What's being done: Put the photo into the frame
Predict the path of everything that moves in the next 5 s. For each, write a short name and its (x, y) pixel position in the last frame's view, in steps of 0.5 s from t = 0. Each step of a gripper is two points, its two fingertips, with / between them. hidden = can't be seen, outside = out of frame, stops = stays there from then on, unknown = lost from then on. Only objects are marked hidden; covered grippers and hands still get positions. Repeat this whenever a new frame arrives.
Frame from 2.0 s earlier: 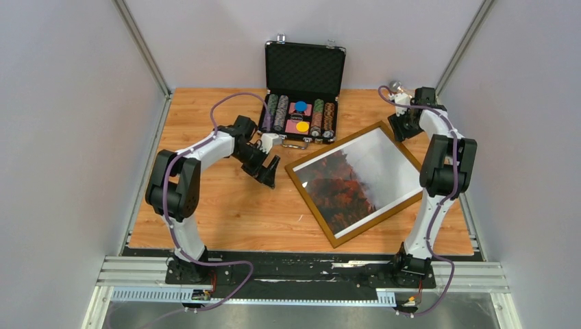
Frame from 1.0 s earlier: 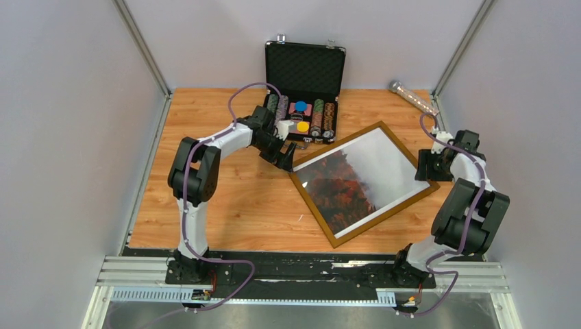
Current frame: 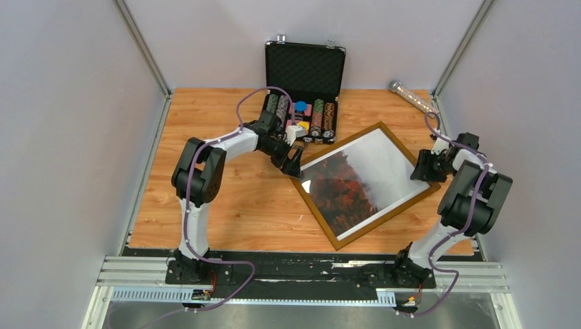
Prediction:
wooden picture frame with photo: (362, 183) (371, 187) (372, 188) (372, 188) (373, 188) (374, 188) (376, 189) (376, 187) (375, 183) (373, 175) (373, 172)
robot's left gripper: (291, 169)/(302, 179) (299, 184)/(306, 196) (300, 188)/(307, 201) stops
robot's right gripper: (410, 178)/(421, 180) (409, 161)/(418, 164) (410, 164)/(419, 167) (425, 177)/(436, 183) (421, 170)/(430, 176) (425, 182)/(437, 187) (428, 187)/(441, 191) (424, 196)/(436, 201) (423, 182)/(433, 188) (415, 161)/(426, 166) (413, 156)/(424, 159)

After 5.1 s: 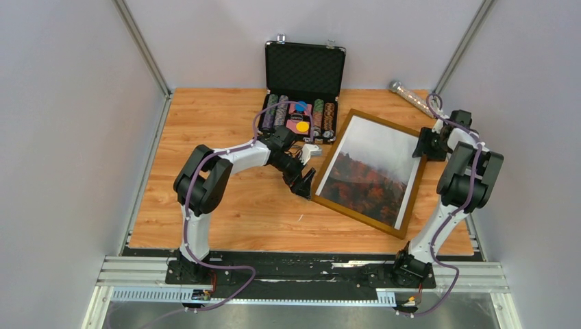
wooden picture frame with photo: (373, 172) (360, 172) (357, 171) (352, 165) (345, 159) stops
black poker chip case: (302, 94) (293, 94) (290, 94) (280, 92) (266, 92) (263, 92) stops
robot's left gripper: (303, 187)/(311, 199) (303, 187)/(310, 200) (302, 187)/(309, 201) (300, 185)/(308, 199) (296, 181)/(306, 196) (292, 180)/(304, 194) (290, 177)/(302, 191) (272, 170)/(286, 183) (233, 140)/(253, 150) (205, 138)/(229, 146) (186, 141)/(215, 148)
robot's right gripper: (412, 156)/(424, 159) (397, 152)/(408, 154) (393, 151)/(404, 152) (385, 143)/(397, 144) (371, 132)/(384, 131) (366, 132)/(381, 130) (369, 136)/(385, 135) (380, 142)/(397, 143) (394, 146)/(415, 147) (406, 155)/(434, 158) (407, 168)/(437, 172)

